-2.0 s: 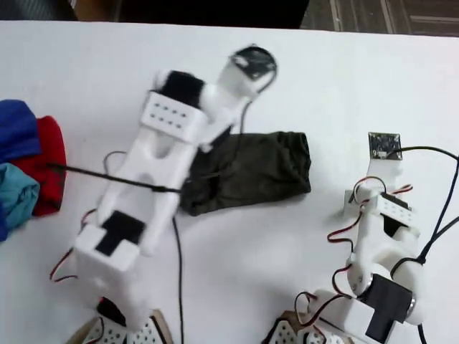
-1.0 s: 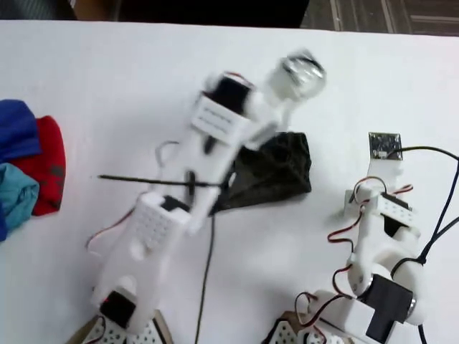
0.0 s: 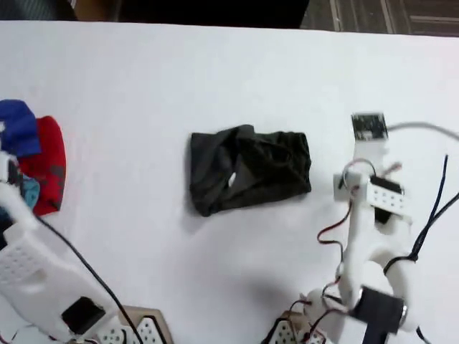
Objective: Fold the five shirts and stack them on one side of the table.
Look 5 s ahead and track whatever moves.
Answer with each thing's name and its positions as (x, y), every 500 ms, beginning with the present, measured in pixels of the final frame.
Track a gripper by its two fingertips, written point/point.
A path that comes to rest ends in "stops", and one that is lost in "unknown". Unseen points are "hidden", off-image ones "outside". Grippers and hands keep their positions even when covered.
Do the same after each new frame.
left gripper: (25, 192)/(11, 193) (38, 197)/(25, 193) (43, 200)/(31, 195) (47, 203)/(35, 198) (66, 201)/(54, 200) (101, 195)/(87, 199) stops
right gripper: (340, 187)/(354, 188) (270, 164)/(287, 159) (237, 162)/(252, 156) (234, 172)/(244, 167) (245, 171)/(254, 166) (249, 164)/(257, 161) (242, 162)/(255, 157) (246, 148)/(260, 144) (233, 148)/(246, 144) (281, 147)/(290, 145) (294, 138)/(303, 136)

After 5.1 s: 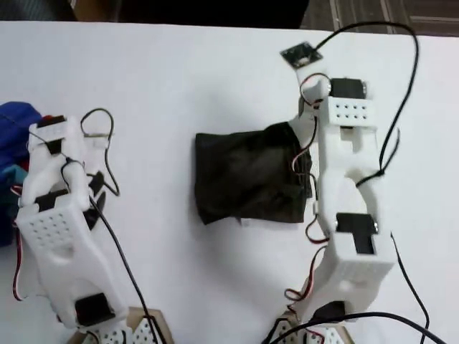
right gripper: (296, 136)/(306, 134) (292, 163)/(305, 159) (278, 194)/(289, 190) (290, 207)/(299, 203) (290, 174)/(303, 170) (264, 176)/(278, 171) (306, 163)/(319, 161) (303, 155)/(316, 153) (285, 147)/(299, 144) (279, 144)/(291, 141) (280, 150)/(291, 147)

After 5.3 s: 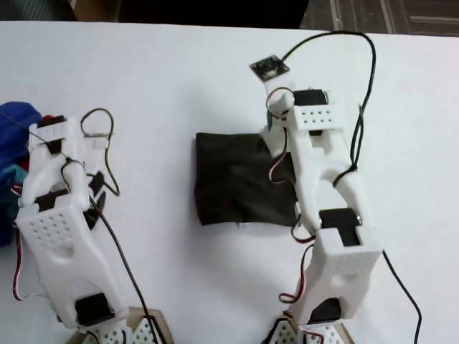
left gripper: (103, 194)/(90, 199) (103, 194)/(90, 199) (103, 194)/(90, 199) (103, 193)/(90, 197) (102, 189)/(89, 191) (101, 186)/(89, 186) (101, 183)/(89, 183) stops
right gripper: (281, 154)/(290, 151) (285, 149)/(296, 146) (289, 143)/(302, 140) (288, 145)/(302, 142) (277, 157)/(293, 155) (266, 170)/(285, 168) (262, 176)/(283, 174) (268, 173)/(290, 172) (273, 177)/(291, 174) (273, 182)/(284, 179) (272, 182)/(280, 179)

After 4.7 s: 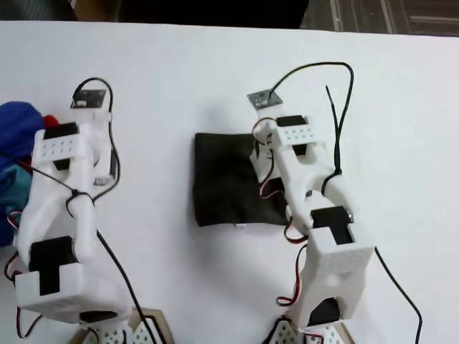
dark green shirt: (250, 179) (250, 179) (261, 181) (323, 176) (372, 142) (383, 153) (387, 155) stops
right gripper: (271, 183)/(280, 180) (272, 182)/(280, 179) (287, 181)/(295, 180) (351, 173)/(360, 175) (400, 138)/(409, 140) (407, 156)/(417, 159) (404, 149)/(419, 155) (398, 144)/(413, 149) (419, 150)/(433, 156) (429, 133)/(443, 139) (422, 142)/(437, 147)

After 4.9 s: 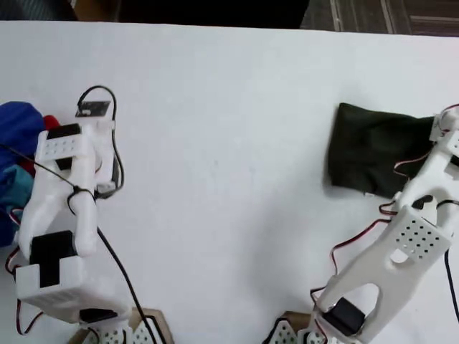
royal blue shirt: (16, 140) (16, 140) (16, 139) (19, 139) (35, 139) (51, 140) (101, 139) (174, 138) (188, 147) (163, 164) (141, 177)
left gripper: (104, 186)/(93, 186) outside outside outside outside (92, 118)/(83, 119) (132, 115)/(123, 115) (199, 110)/(190, 108) (184, 129)/(174, 127) (114, 164)/(104, 164) (58, 194)/(47, 195)
right gripper: (430, 139)/(445, 145) (389, 152)/(404, 154) (348, 165)/(363, 164) (314, 178)/(329, 176) (309, 196)/(322, 193) (303, 214)/(315, 211) (301, 221)/(312, 219) (301, 221)/(312, 219) (291, 219)/(304, 215) (275, 214)/(290, 208) (249, 216)/(266, 207)

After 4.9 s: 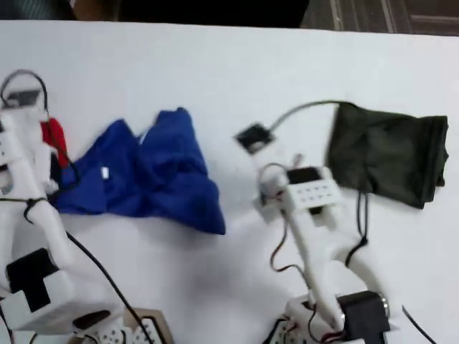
royal blue shirt: (142, 177) (137, 178) (140, 178) (173, 173) (190, 175) (191, 176) (191, 176) (192, 174) (191, 160) (188, 159) (186, 161)
left gripper: (59, 192)/(47, 193) (52, 200)/(42, 201) (50, 202)/(38, 200) (95, 199)/(74, 193) (153, 214)/(127, 201) (157, 231)/(131, 216) (151, 235)/(127, 220) (137, 226)/(126, 219) (121, 190)/(113, 185) (114, 181)/(105, 177) (109, 181)/(100, 178)
right gripper: (262, 211)/(279, 203) (209, 233)/(224, 221) (210, 223)/(219, 217) (261, 176)/(269, 172) (280, 178)/(288, 174) (278, 186)/(287, 182) (278, 188)/(286, 185) (278, 188)/(286, 185) (275, 188)/(283, 185) stops

